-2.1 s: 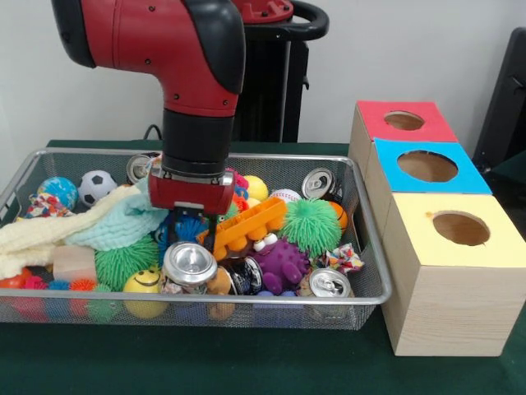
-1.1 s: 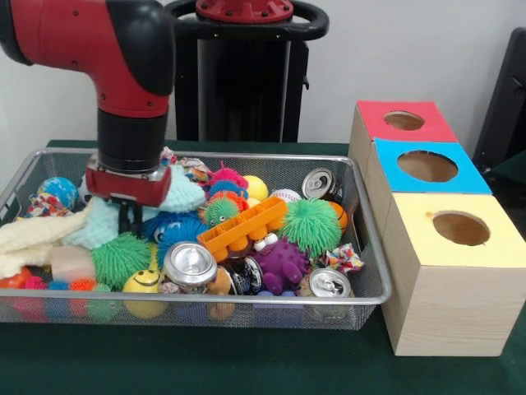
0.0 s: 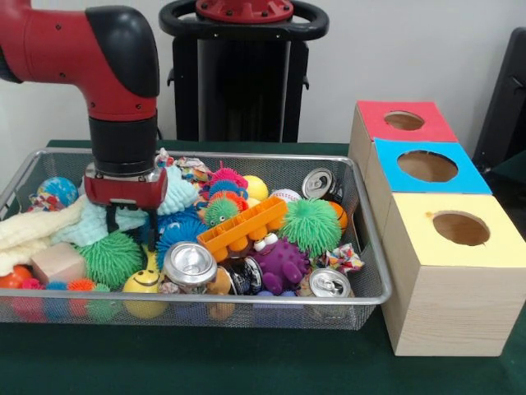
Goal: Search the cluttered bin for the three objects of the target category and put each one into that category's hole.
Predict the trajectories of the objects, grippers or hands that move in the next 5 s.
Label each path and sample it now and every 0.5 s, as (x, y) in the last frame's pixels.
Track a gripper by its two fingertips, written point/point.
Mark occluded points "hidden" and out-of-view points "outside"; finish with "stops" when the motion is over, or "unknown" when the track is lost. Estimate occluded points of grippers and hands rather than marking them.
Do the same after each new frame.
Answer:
mint green cloth: (130, 206) (131, 207) (126, 198) (113, 183) (113, 181) (112, 180) (110, 172) (103, 170) (103, 170) (103, 170) (103, 175)
pale yellow cloth: (35, 232) (38, 231) (35, 230) (36, 226) (36, 226) (36, 226) (39, 222) stops
gripper: (145, 249)/(117, 247) (161, 249)/(132, 247) (150, 229)/(122, 227) (128, 188)/(100, 184) (125, 184)/(97, 180) (123, 184)/(95, 180) (115, 174)/(87, 170) (96, 137)/(72, 132) (100, 122)/(76, 119) (124, 127)/(100, 126) (156, 143)/(131, 144)

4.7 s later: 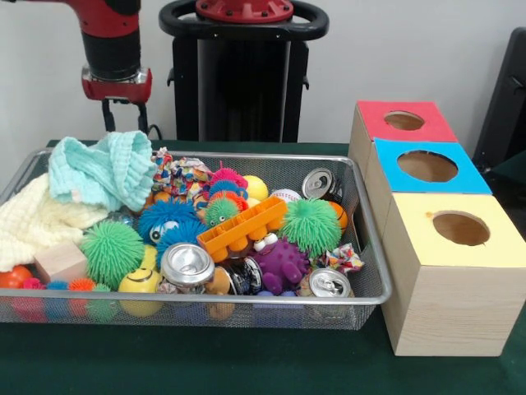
mint green cloth: (103, 170) (103, 177) (103, 182) stops
gripper: (141, 133)/(116, 133) (157, 152)/(131, 153) (154, 169)/(128, 170) (143, 171)/(133, 171) (134, 172)/(134, 172) (132, 169)/(132, 169) (122, 130)/(122, 130) (112, 116)/(110, 116) (122, 122)/(91, 121) (114, 141)/(82, 140) (120, 178)/(87, 178)

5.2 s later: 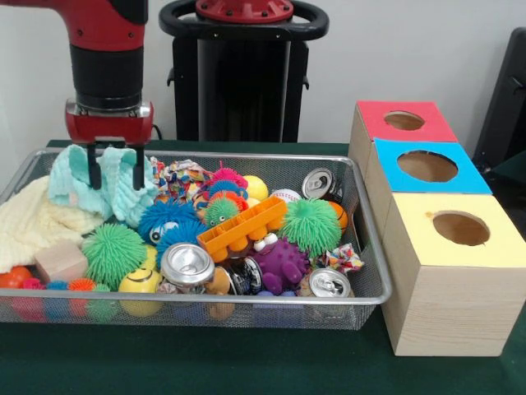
mint green cloth: (104, 183) (101, 184) (90, 176) (81, 171) (78, 170) (77, 169) (76, 168) (83, 158) (98, 131) (110, 97) (123, 84)
gripper: (132, 190)/(101, 190) (145, 191)/(116, 191) (126, 178)/(98, 176) (111, 170)/(83, 167) (85, 162)/(85, 162) (83, 161)/(83, 161) (75, 156)/(75, 156) (79, 114)/(79, 114) (83, 70)/(83, 70) (80, 31)/(80, 31) (88, 2)/(88, 2)

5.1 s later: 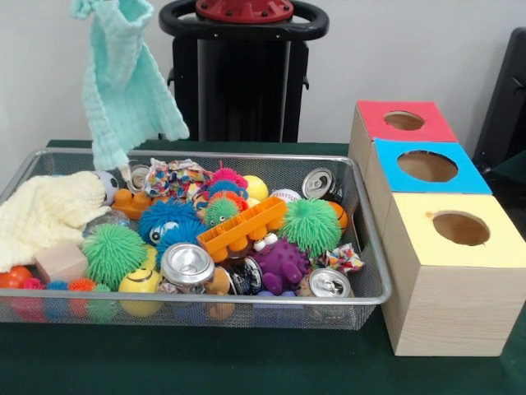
mint green cloth: (127, 81) (161, 85) (238, 84) (320, 99) (306, 231) (297, 228) stops
gripper: (89, 1)/(89, 1) outside outside outside (339, 14)/(303, 4) (304, 9)/(265, 0) (213, 9)/(172, 0) (54, 46)/(15, 38) (14, 119)/outside (93, 153)/(56, 148) (120, 155)/(82, 151)

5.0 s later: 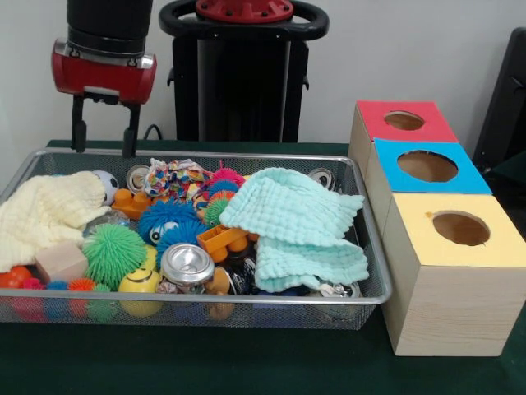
gripper: (118, 156)/(81, 152) (88, 178)/(51, 174) (110, 200)/(74, 198) (145, 205)/(111, 204) (152, 211)/(119, 210) (132, 218)/(98, 217) (118, 216)/(85, 215) (123, 215)/(91, 214) (141, 224)/(109, 223) (137, 231)/(106, 231) (120, 227)/(90, 226)

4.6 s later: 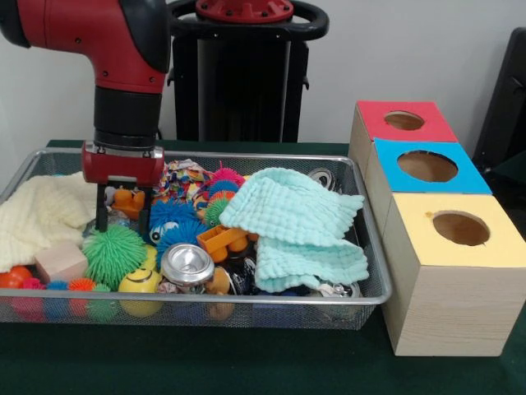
gripper: (135, 231)/(104, 231) (117, 226)/(87, 224) (102, 209)/(72, 206) (115, 206)/(87, 204) (122, 208)/(94, 205) (118, 212)/(91, 209) (121, 217)/(94, 215) (130, 225)/(102, 223) stops

